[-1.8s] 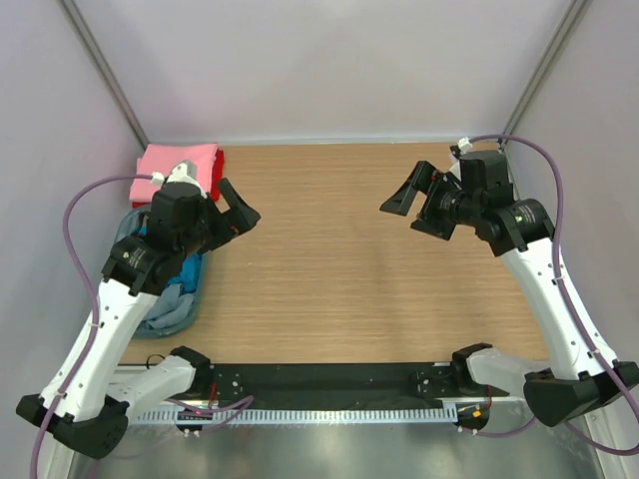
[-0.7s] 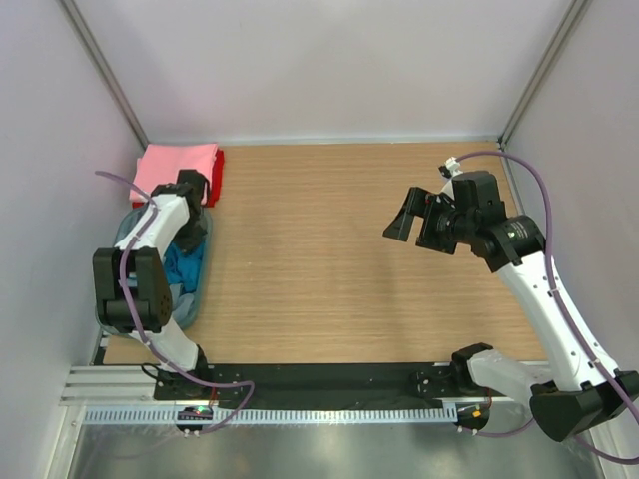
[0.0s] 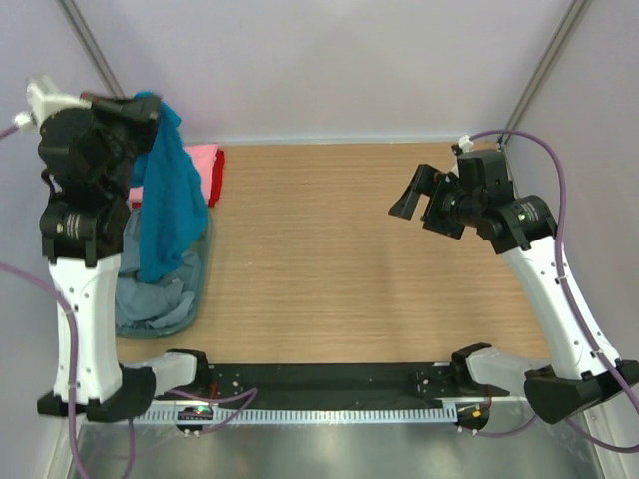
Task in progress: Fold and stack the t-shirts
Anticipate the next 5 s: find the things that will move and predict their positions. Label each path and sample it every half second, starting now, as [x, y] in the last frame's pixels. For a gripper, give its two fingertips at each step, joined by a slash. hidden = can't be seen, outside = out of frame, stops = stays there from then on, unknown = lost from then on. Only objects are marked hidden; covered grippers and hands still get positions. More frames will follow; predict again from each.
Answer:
teal blue t-shirt: [168, 195] [362, 178] [377, 237] [377, 237] [377, 237] [377, 237] [377, 237] [377, 237] [365, 241] [347, 248] [346, 249]
robot's left gripper: [162, 94]/[162, 94] [333, 121]/[333, 121] [296, 280]/[313, 270] [352, 252]/[371, 255] [345, 247]/[345, 247] [307, 233]/[315, 233] [352, 234]/[367, 239] [350, 244]/[350, 244] [275, 263]/[275, 263] [255, 264]/[275, 263] [278, 239]/[293, 238]
robot's right gripper: [392, 211]/[423, 224] [411, 212]/[443, 226] [418, 237]/[453, 250] [433, 230]/[456, 246] [429, 239]/[449, 255] [424, 235]/[442, 251] [425, 245]/[443, 261] [426, 246]/[444, 262] [426, 244]/[444, 260] [428, 243]/[446, 259] [424, 227]/[442, 242]

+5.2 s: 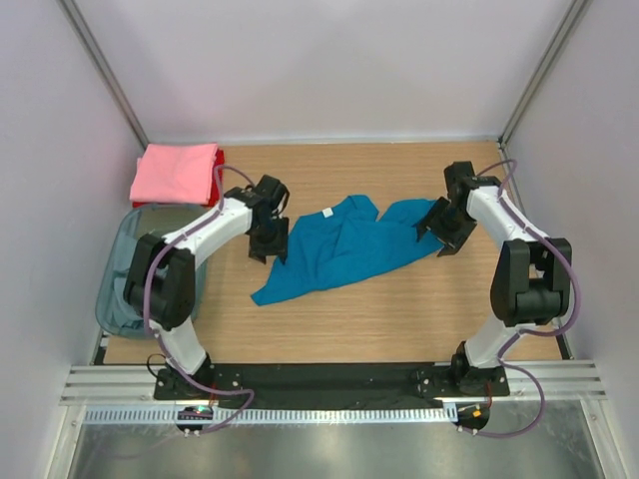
teal blue t-shirt: [346, 249] [346, 249] [348, 248] [356, 243] [358, 238] [356, 238] [357, 236] [393, 238] [413, 244] [391, 247] [389, 247]
robot's left gripper: [268, 262]/[284, 262] [262, 281]/[280, 281] [278, 281]/[279, 281] [286, 250]/[286, 250] [277, 240]/[277, 240] [274, 241]/[274, 241] [275, 238]/[275, 238] [265, 226]/[265, 226] [270, 238]/[270, 238] [253, 226]/[269, 221] [256, 272]/[271, 267]
robot's right gripper: [420, 241]/[438, 255] [426, 236]/[444, 252] [435, 237]/[448, 249] [461, 226]/[461, 226] [450, 228]/[462, 241] [432, 241]/[444, 253] [447, 241]/[447, 241] [507, 195]/[507, 195] [458, 188]/[458, 188] [436, 182]/[447, 191] [448, 259]/[457, 270]

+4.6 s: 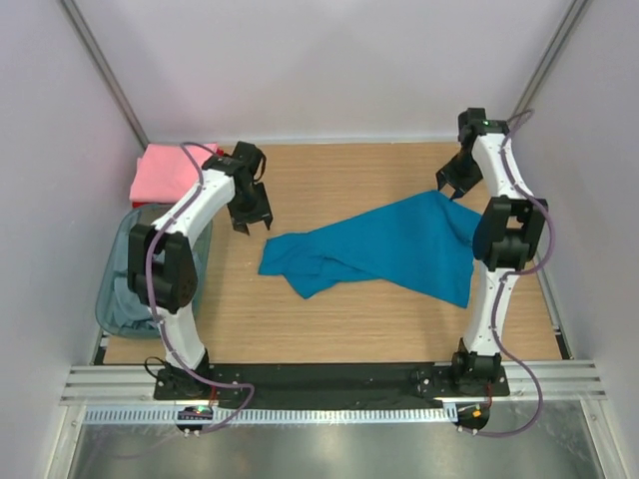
teal blue t-shirt: [389, 247] [389, 247] [389, 247] [389, 247] [389, 247] [389, 248] [388, 248] [387, 249] [386, 249] [372, 220] [391, 211]
robot's left gripper: [252, 233]/[269, 228] [255, 272]/[270, 267] [259, 268]/[273, 264] [267, 271]/[267, 271] [269, 265]/[269, 265] [270, 262]/[270, 262] [271, 248]/[271, 248] [272, 245]/[272, 245] [274, 240]/[274, 240] [278, 156]/[278, 156] [251, 163]/[251, 163]
robot's right gripper: [440, 190]/[450, 200] [448, 270]/[457, 281] [453, 286]/[460, 297] [458, 290]/[464, 302] [460, 297]/[465, 310] [464, 304]/[465, 311] [481, 288]/[481, 288] [486, 253]/[486, 253] [474, 247]/[474, 247] [504, 156]/[504, 156] [548, 174]/[548, 174]

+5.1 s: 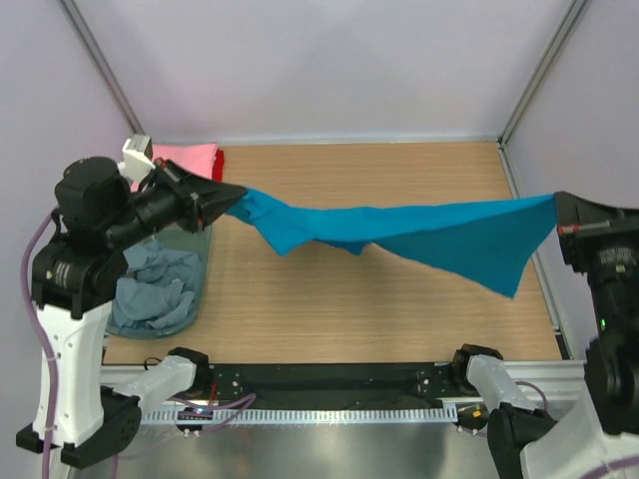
teal blue t-shirt: [419, 230] [389, 259] [358, 289] [352, 204] [352, 153] [359, 232] [358, 268] [359, 264] stops
robot's left gripper: [247, 186]/[247, 186] [253, 229]/[253, 229] [226, 176]/[226, 176] [262, 56]/[262, 56] [238, 138]/[238, 138] [251, 283]/[251, 283] [253, 307]/[253, 307] [253, 280]/[253, 280] [264, 253]/[264, 253] [284, 243]/[284, 243] [281, 241]/[281, 241]
robot's right gripper: [561, 189]/[561, 189] [570, 214]/[570, 214] [531, 211]/[531, 211] [512, 78]/[512, 78] [525, 150]/[525, 150] [489, 290]/[489, 290] [483, 308]/[483, 308] [487, 305]/[487, 305] [487, 307]/[487, 307] [487, 311]/[487, 311] [489, 315]/[489, 315]

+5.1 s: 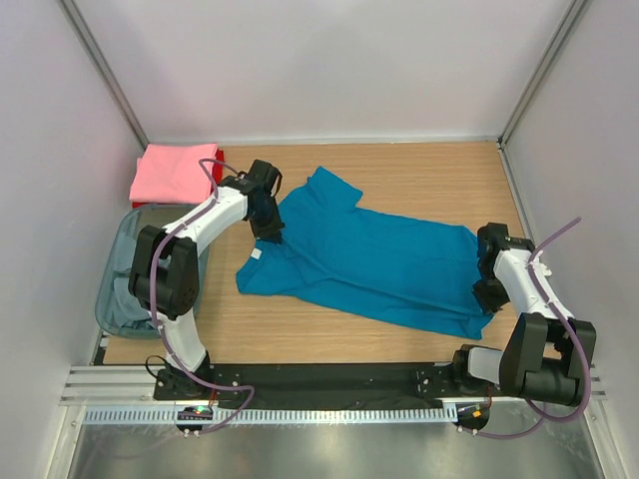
robot's left gripper: [279, 241]/[279, 241] [266, 237]/[274, 235] [246, 269]/[263, 263] [255, 292]/[271, 287] [249, 289]/[266, 284] [255, 299]/[273, 294] [261, 302]/[261, 302] [246, 308]/[259, 306] [249, 305]/[249, 305] [239, 303]/[251, 302] [261, 249]/[280, 245]
robot's right gripper: [488, 314]/[488, 314] [485, 303]/[487, 306] [476, 299]/[482, 306] [464, 314]/[470, 319] [476, 292]/[483, 295] [474, 299]/[483, 307] [483, 316]/[483, 316] [476, 306]/[481, 312] [482, 318]/[482, 318] [486, 324]/[486, 325] [485, 240]/[496, 251]

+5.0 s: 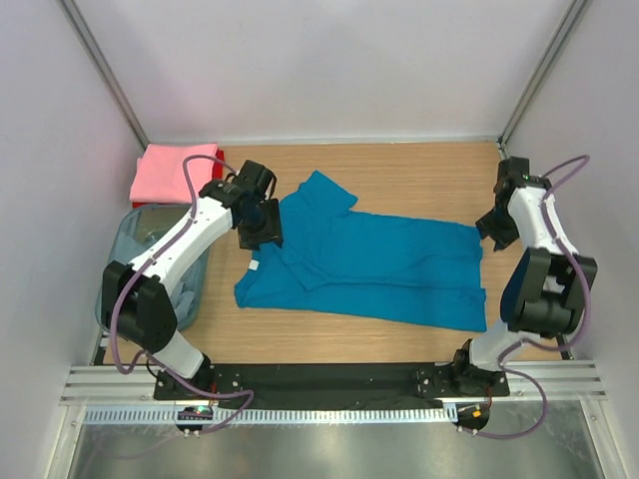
robot's left gripper: [261, 249]/[280, 245] [274, 254]/[291, 248] [276, 254]/[292, 248] [269, 254]/[286, 249] [281, 276]/[296, 269] [293, 280]/[307, 273] [296, 277]/[307, 272] [286, 268]/[299, 262] [229, 240]/[240, 230] stops
robot's right gripper: [485, 240]/[496, 250] [479, 223]/[489, 230] [481, 230]/[481, 230] [483, 224]/[485, 226] [490, 208]/[501, 216] [486, 215]/[497, 224] [486, 215]/[496, 224] [406, 222]/[418, 225] [299, 272]/[307, 267] [298, 287]/[307, 280] [311, 284]/[312, 283]

